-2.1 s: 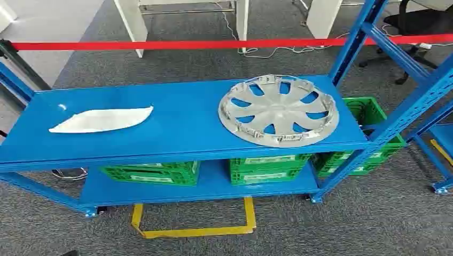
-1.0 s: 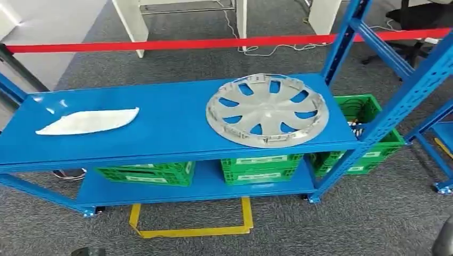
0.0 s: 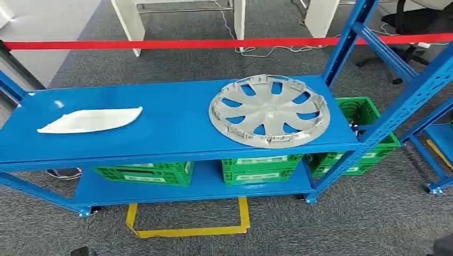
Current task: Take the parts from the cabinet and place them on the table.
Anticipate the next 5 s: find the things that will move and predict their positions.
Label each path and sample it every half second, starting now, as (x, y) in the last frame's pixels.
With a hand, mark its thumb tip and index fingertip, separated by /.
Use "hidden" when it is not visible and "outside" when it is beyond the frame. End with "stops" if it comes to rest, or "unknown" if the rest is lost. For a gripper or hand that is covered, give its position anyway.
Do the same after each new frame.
grey plastic hubcap: (270, 112) (275, 115) (277, 126) (276, 136) (283, 144) (290, 152) (291, 154) (292, 155) (292, 157) (282, 156) (291, 156)
right robot hand: outside outside outside outside outside (420, 192)/(425, 168) (409, 190)/(413, 165) (394, 186)/(399, 162) (385, 182)/(390, 159) (351, 164)/(355, 143) (279, 148)/(277, 127)

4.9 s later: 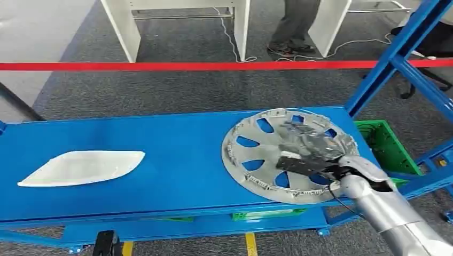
grey plastic hubcap: (291, 156) (293, 157) (294, 158) (289, 157) (285, 156) (283, 154) (285, 151) (284, 143) (284, 132) (283, 127) (285, 125)
right robot hand: (281, 149)/(279, 127) (269, 148)/(268, 125) (258, 150)/(259, 125) (251, 158)/(256, 131) (245, 167)/(253, 137) (242, 172)/(253, 142) (244, 172)/(256, 145) (249, 173)/(260, 145) (264, 173)/(275, 145) (309, 171)/(324, 145) (350, 171)/(367, 145)

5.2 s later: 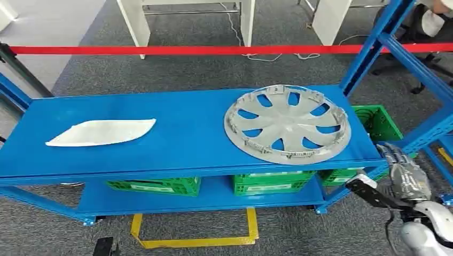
grey plastic hubcap: (287, 125) (276, 122) (278, 120) (280, 118) (280, 116) (278, 115) (275, 114) (277, 114) (284, 114) (288, 115) (290, 115)
right robot hand: (361, 172)/(378, 146) (374, 156)/(388, 135) (355, 152)/(365, 130) (336, 149)/(343, 126) (321, 144)/(326, 120) (314, 135)/(319, 112) (307, 126)/(312, 103) (294, 121)/(298, 98) (272, 121)/(274, 99) (258, 128)/(259, 105) (247, 136)/(246, 112)

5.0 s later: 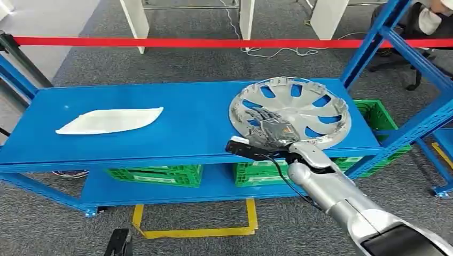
grey plastic hubcap: (290, 115) (280, 113) (286, 114) (280, 112) (293, 115) (293, 118) (286, 120) (289, 118) (306, 108) (316, 92) (317, 74)
right robot hand: (247, 136)/(246, 112) (239, 130)/(253, 116) (256, 146)/(259, 124) (257, 141)/(264, 125) (262, 139)/(272, 129) (270, 143)/(279, 133) (276, 146)/(282, 135) (269, 146)/(282, 138) (283, 147)/(294, 138) (293, 145)/(301, 135) (292, 141)/(302, 132)

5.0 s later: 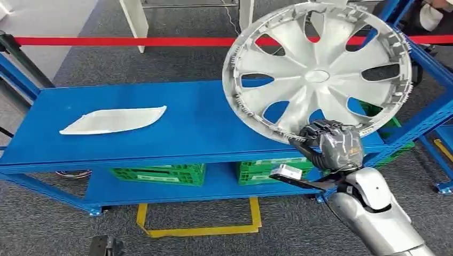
grey plastic hubcap: (317, 74) (332, 98) (319, 122) (303, 122) (316, 131) (311, 129) (307, 133) (310, 140) (316, 147) (323, 153) (325, 155)
right robot hand: (292, 141)/(302, 132) (290, 144)/(309, 134) (280, 169)/(301, 158) (276, 173)/(296, 163) (275, 177)/(295, 167) (274, 177)/(292, 165) (272, 180)/(291, 167) (275, 186)/(295, 173) (279, 193)/(299, 180) (282, 199)/(303, 187) (280, 202)/(301, 189)

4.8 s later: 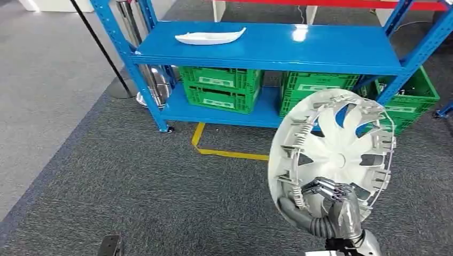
grey plastic hubcap: (331, 157) (316, 151) (311, 149) (299, 143) (294, 146) (284, 145) (288, 146) (281, 147) (275, 147) (271, 146) (266, 145)
right robot hand: (281, 202)/(302, 189) (279, 202)/(299, 190) (268, 196)/(287, 183) (261, 196)/(280, 183) (256, 197)/(274, 183) (255, 196)/(273, 183) (253, 196)/(272, 182) (253, 197)/(270, 183) (250, 197)/(266, 183) (246, 195)/(261, 181) (241, 193)/(256, 180)

